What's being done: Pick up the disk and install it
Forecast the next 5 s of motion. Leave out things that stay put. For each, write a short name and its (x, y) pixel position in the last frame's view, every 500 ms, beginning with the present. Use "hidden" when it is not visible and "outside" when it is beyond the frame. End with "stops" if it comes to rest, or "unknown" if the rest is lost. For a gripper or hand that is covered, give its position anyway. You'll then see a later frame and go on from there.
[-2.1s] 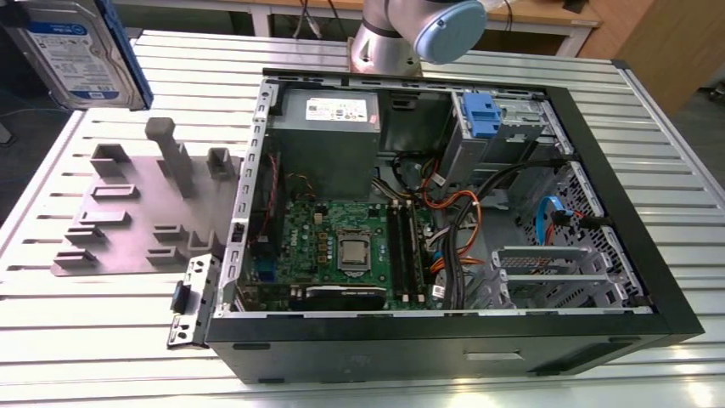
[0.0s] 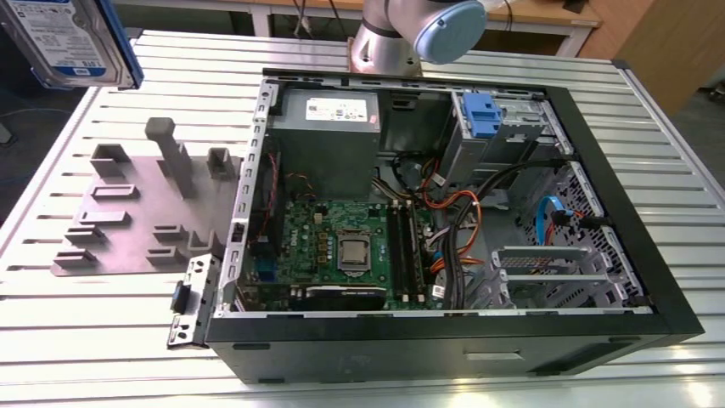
hard drive in blue caddy: (66, 29) (61, 24) (57, 19) (54, 15) (52, 11) (50, 9) (48, 11) stops

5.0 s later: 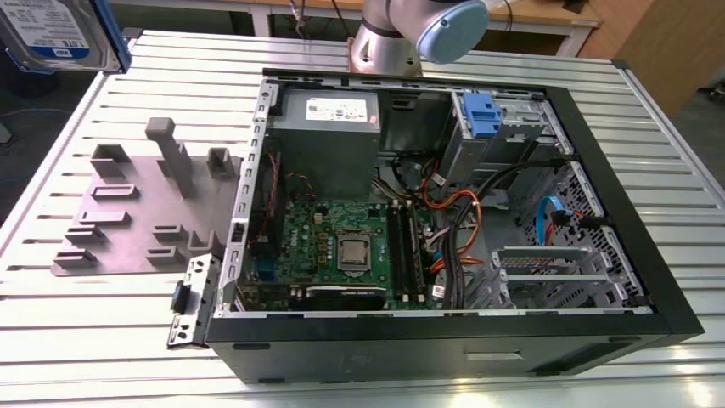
hard drive in blue caddy: (49, 16) (53, 17) (58, 18) (60, 18) (63, 18) (65, 18) (68, 18) (73, 18) (78, 18) (84, 18) (95, 17)

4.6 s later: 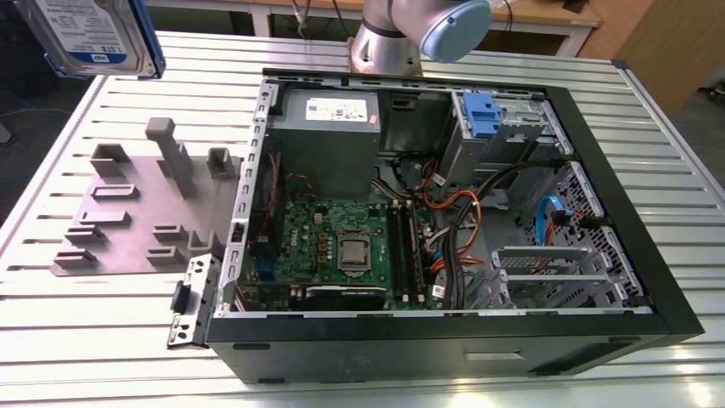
hard drive in blue caddy: (86, 18) (97, 17) (104, 18) (109, 19) (115, 21) (121, 23) (127, 26) (132, 28) (137, 30) (143, 32) (153, 33)

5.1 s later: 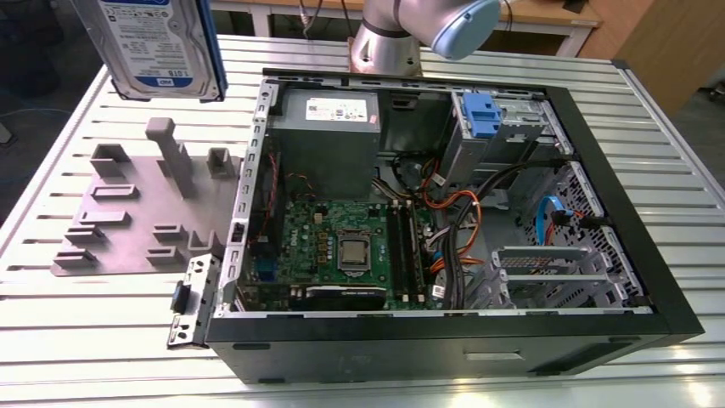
hard drive in blue caddy: (155, 33) (155, 33) (155, 33) (161, 33) (162, 33) (162, 33) (162, 33) (165, 33) (168, 33) stops

